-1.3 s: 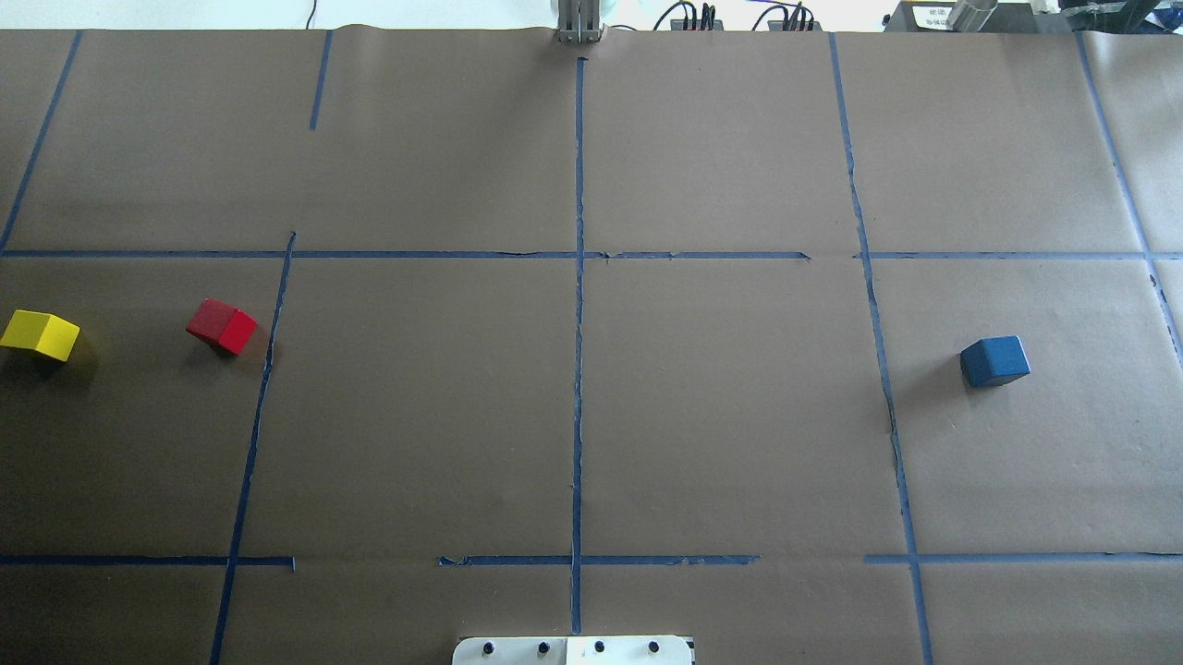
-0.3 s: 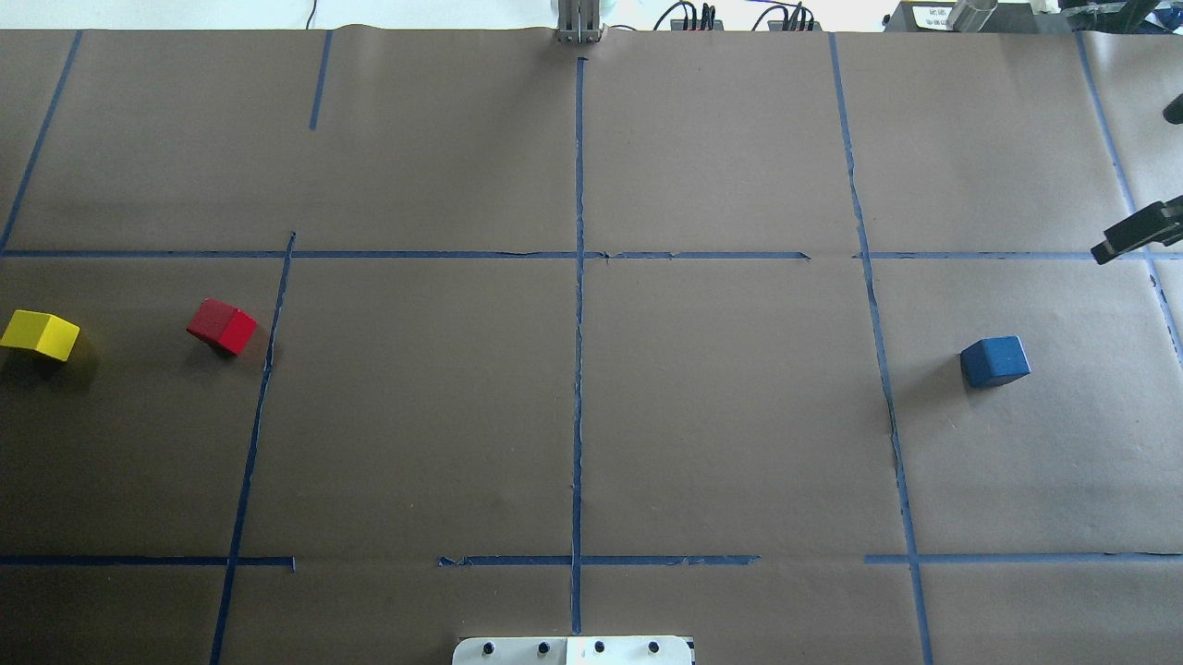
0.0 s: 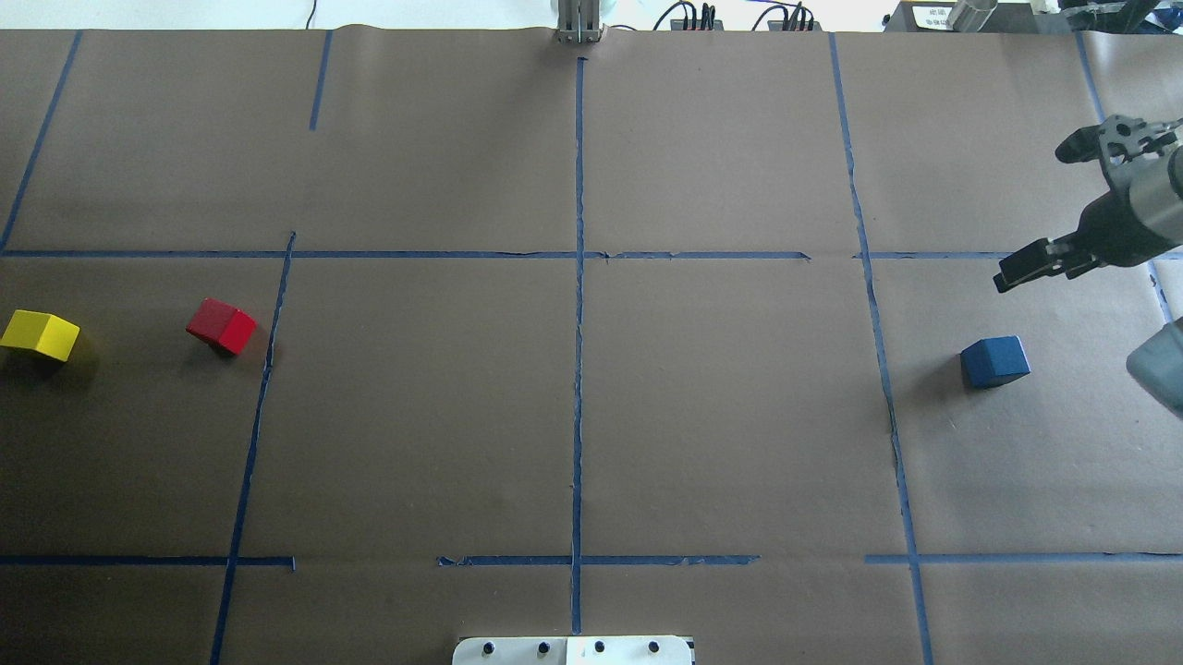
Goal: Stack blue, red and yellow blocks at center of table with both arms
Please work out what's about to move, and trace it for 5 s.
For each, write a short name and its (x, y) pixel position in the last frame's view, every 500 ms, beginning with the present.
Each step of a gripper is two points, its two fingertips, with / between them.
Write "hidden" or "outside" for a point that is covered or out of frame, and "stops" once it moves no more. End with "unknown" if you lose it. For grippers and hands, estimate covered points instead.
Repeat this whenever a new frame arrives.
blue block: (994, 360) (994, 360) (994, 360) (994, 360) (928, 321) (762, 295) (619, 308) (575, 329) (575, 340) stops
robot's right gripper: (1000, 285)/(1064, 272) (978, 343)/(1041, 331) (970, 375)/(1032, 361) (972, 376)/(1012, 367) (923, 344)/(959, 336) (740, 303)/(780, 298) (580, 317)/(621, 317) (552, 345)/(592, 344) (551, 351)/(597, 348) (541, 339)/(608, 335) (600, 229)/(670, 225)

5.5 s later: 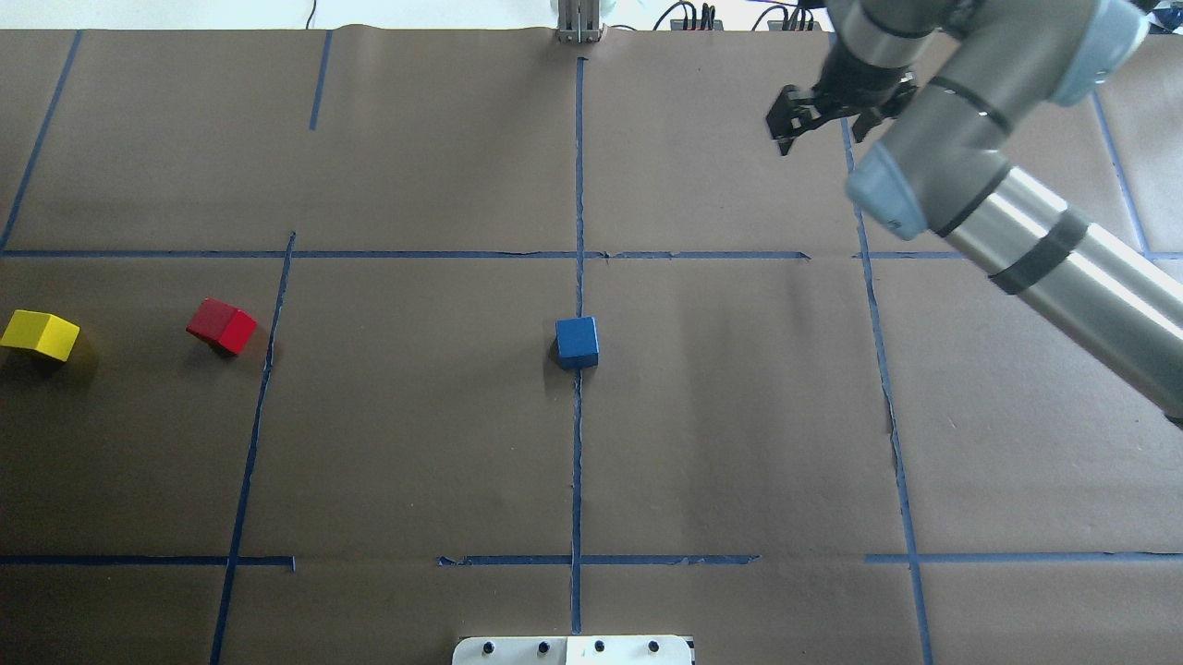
red block: (222, 327) (222, 327) (222, 327) (222, 327) (222, 327) (222, 327) (222, 327) (224, 326) (236, 321) (345, 307) (482, 305)
robot's left gripper: outside outside outside outside/(21, 263) (117, 287)/(180, 308) (168, 303)/(230, 321) (193, 321)/(253, 338) (210, 319)/(262, 335) (227, 317)/(262, 326) (310, 292)/(350, 296) (483, 301)/(524, 299)
robot's right gripper: (817, 145)/(884, 131) (1078, 175)/(1139, 149) outside outside stops

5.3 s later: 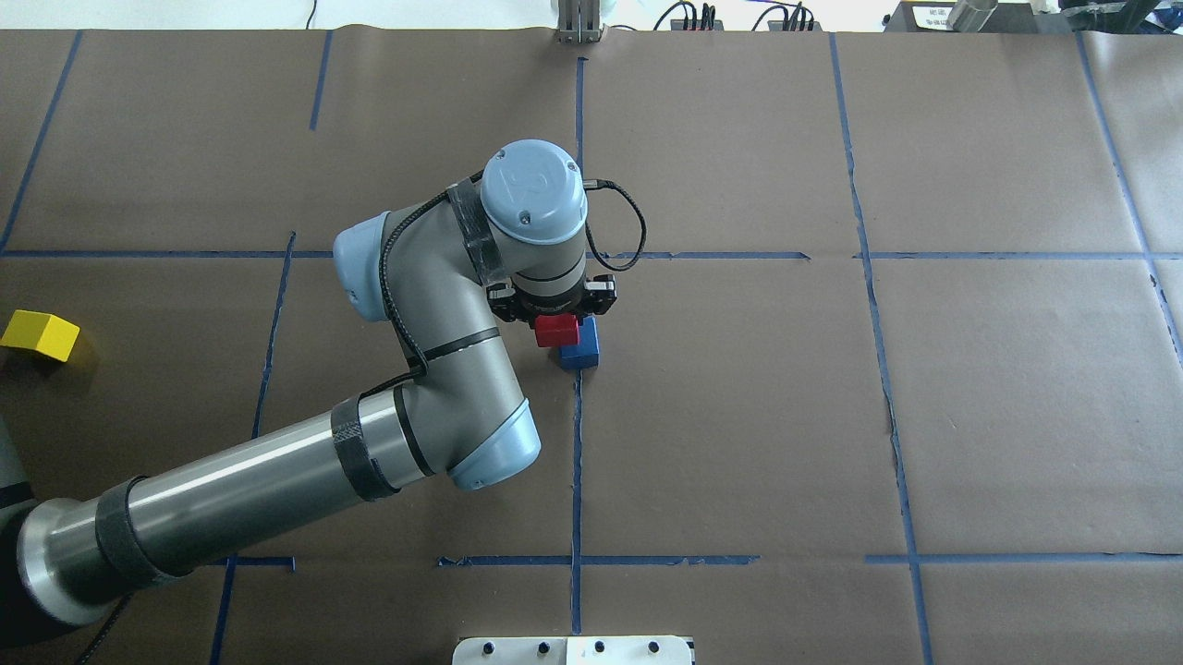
red block: (556, 321) (567, 328) (577, 334) stops
robot's left gripper: (535, 320)/(576, 317) (552, 333)/(593, 328) (555, 336)/(596, 331) (555, 338)/(596, 333) (559, 340)/(600, 336) (548, 329)/(615, 323) (471, 272)/(547, 271) (210, 234)/(286, 252) outside/(46, 297) outside/(12, 325) outside/(31, 329)

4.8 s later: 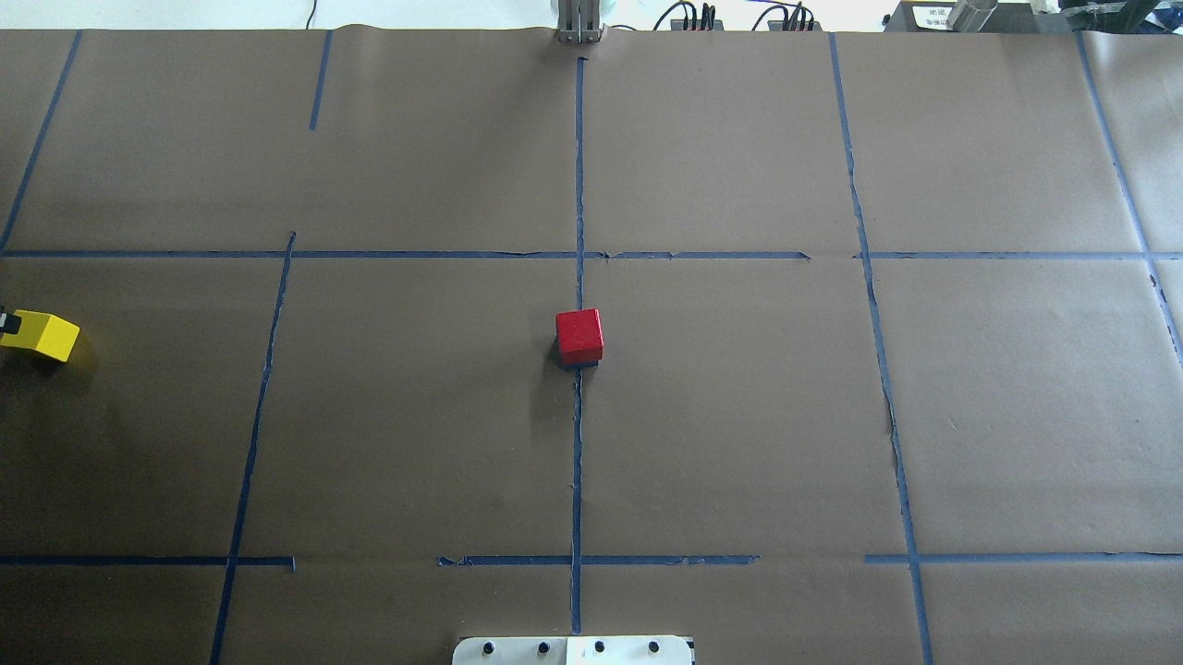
yellow block: (41, 336) (41, 336) (41, 336) (53, 333) (84, 309) (219, 242) (418, 244) (545, 303) (577, 310) stops
robot's left gripper: outside/(19, 327) outside/(51, 335) (3, 341)/(64, 348) (36, 349)/(72, 354) (83, 310)/(119, 316) (208, 233)/(248, 239) (397, 256)/(443, 260) (522, 315)/(568, 316) (555, 326)/(600, 326) (561, 335)/(606, 331) (563, 338)/(607, 331)

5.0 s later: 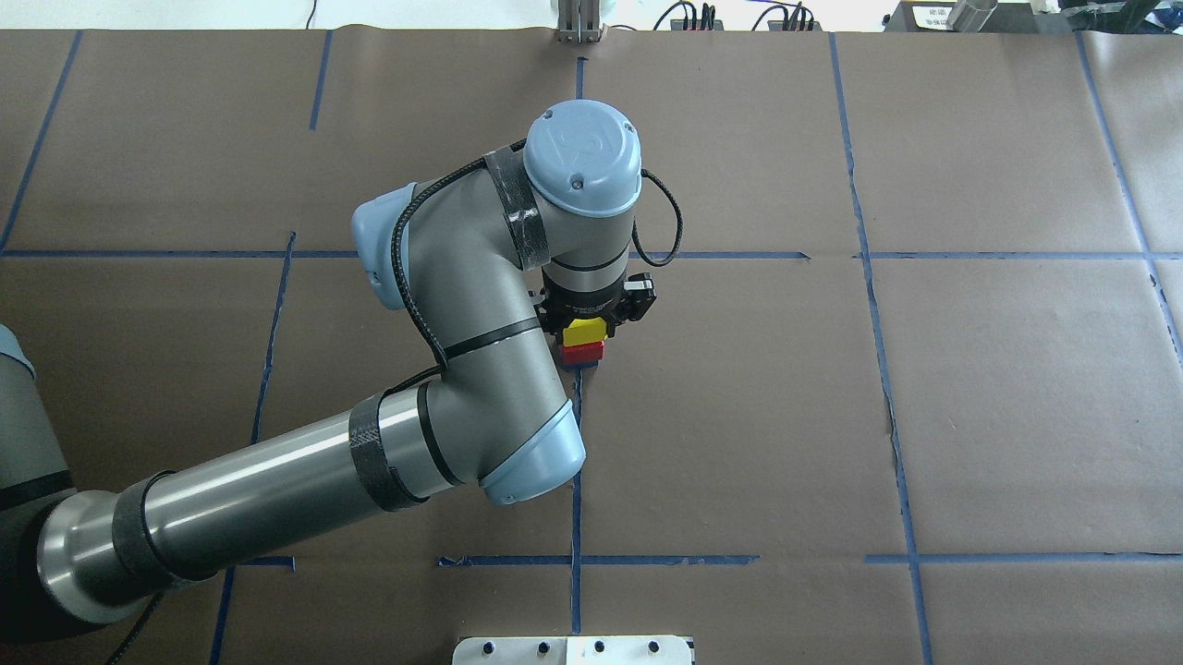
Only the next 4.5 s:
robot's left gripper: (563, 338)/(607, 331) (562, 337)/(607, 332) (561, 337)/(607, 332) (554, 335)/(614, 329) (516, 297)/(597, 293) (303, 233)/(385, 248) outside/(50, 202) outside outside outside

